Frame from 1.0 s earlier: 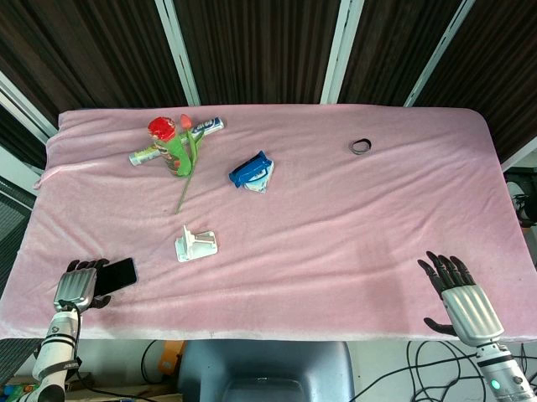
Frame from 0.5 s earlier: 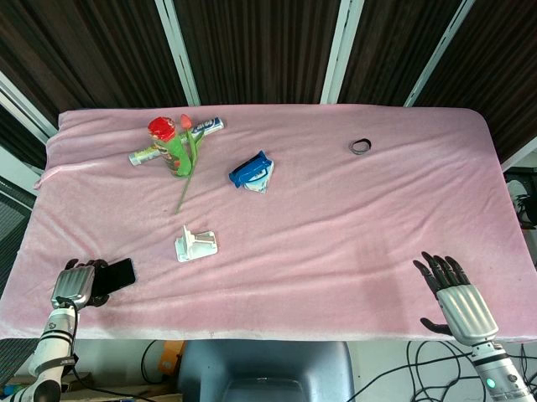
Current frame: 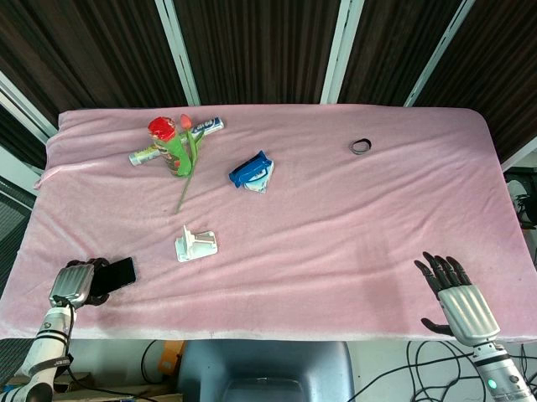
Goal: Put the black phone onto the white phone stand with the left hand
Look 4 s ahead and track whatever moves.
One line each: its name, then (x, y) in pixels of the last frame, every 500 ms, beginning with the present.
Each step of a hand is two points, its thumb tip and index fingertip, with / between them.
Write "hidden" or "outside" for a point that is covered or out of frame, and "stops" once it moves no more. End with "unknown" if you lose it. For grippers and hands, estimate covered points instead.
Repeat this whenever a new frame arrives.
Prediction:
black phone: (110, 277) (107, 258) (136, 241) (160, 231) (173, 234) (184, 235) stops
left robot hand: (108, 295)/(108, 263) (112, 274)/(109, 243) (141, 259)/(138, 232) (166, 249)/(162, 222) (179, 254)/(173, 227) (188, 253)/(184, 229) (190, 254)/(186, 229) (191, 255)/(186, 227) (184, 257)/(170, 219)

